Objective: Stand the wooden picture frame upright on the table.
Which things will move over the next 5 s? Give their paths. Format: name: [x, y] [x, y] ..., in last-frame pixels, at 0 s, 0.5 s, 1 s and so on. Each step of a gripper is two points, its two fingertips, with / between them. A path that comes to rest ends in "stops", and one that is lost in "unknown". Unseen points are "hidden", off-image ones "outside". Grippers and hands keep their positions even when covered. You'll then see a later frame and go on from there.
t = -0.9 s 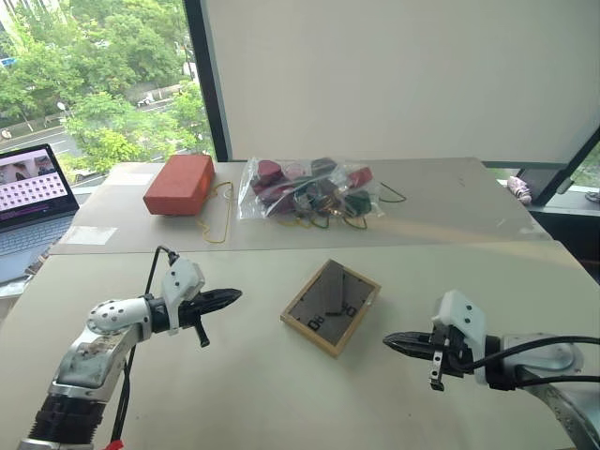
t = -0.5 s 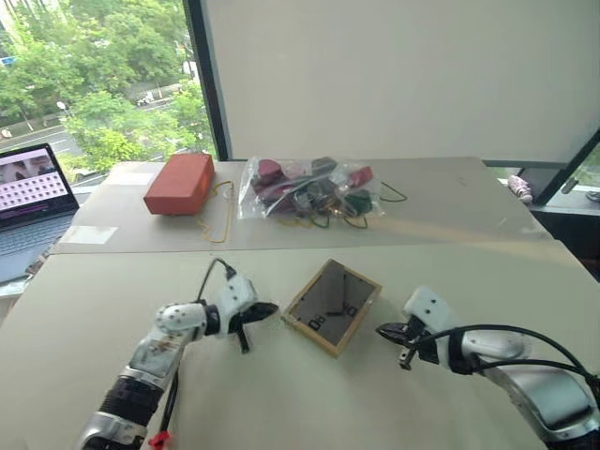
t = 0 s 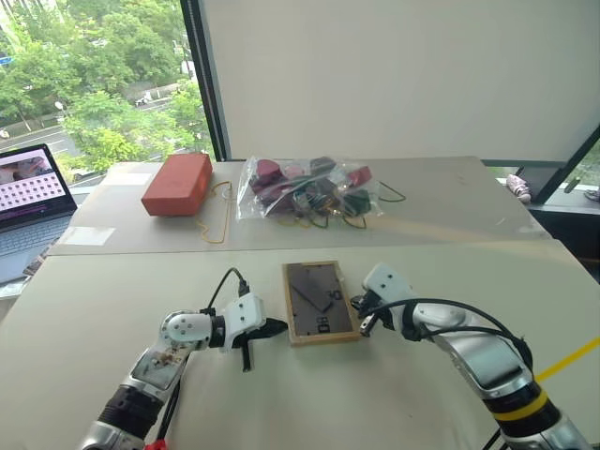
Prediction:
wooden picture frame: [321, 303] [316, 308] [311, 307] [306, 306] [304, 306] [304, 306] [304, 306] [306, 307] [308, 308] [309, 307] [311, 287]
left gripper: [288, 324]/[287, 328] [255, 312]/[255, 319] [269, 312]/[267, 322] [284, 312]/[280, 326] [289, 312]/[284, 327] [288, 313]/[283, 328] [287, 313]/[284, 328] [290, 314]/[286, 329] [293, 315]/[288, 330] [293, 312]/[289, 332] [275, 301]/[278, 337]
right gripper: [351, 303]/[352, 299] [354, 314]/[356, 311] [349, 319]/[350, 316] [343, 323]/[345, 320] [346, 298]/[352, 292] [280, 282]/[295, 268] [272, 295]/[275, 295] [291, 296]/[298, 313] [309, 297]/[320, 331] [318, 304]/[332, 341] [325, 292]/[333, 306]

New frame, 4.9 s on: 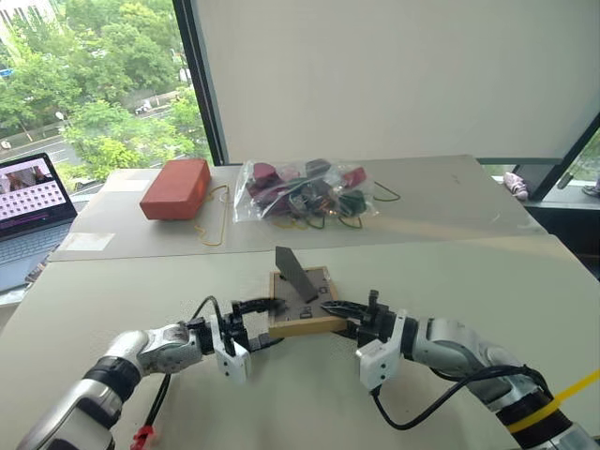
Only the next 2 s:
wooden picture frame: [306, 302] [333, 226] [327, 264] stops
left gripper: [286, 302]/[284, 338] [232, 296]/[255, 332] [237, 291]/[261, 326] [239, 292]/[262, 328] [213, 292]/[250, 307]
right gripper: [321, 306]/[327, 327] [341, 239]/[354, 219] [341, 255]/[349, 249] [346, 266]/[354, 258] [387, 298]/[411, 304]

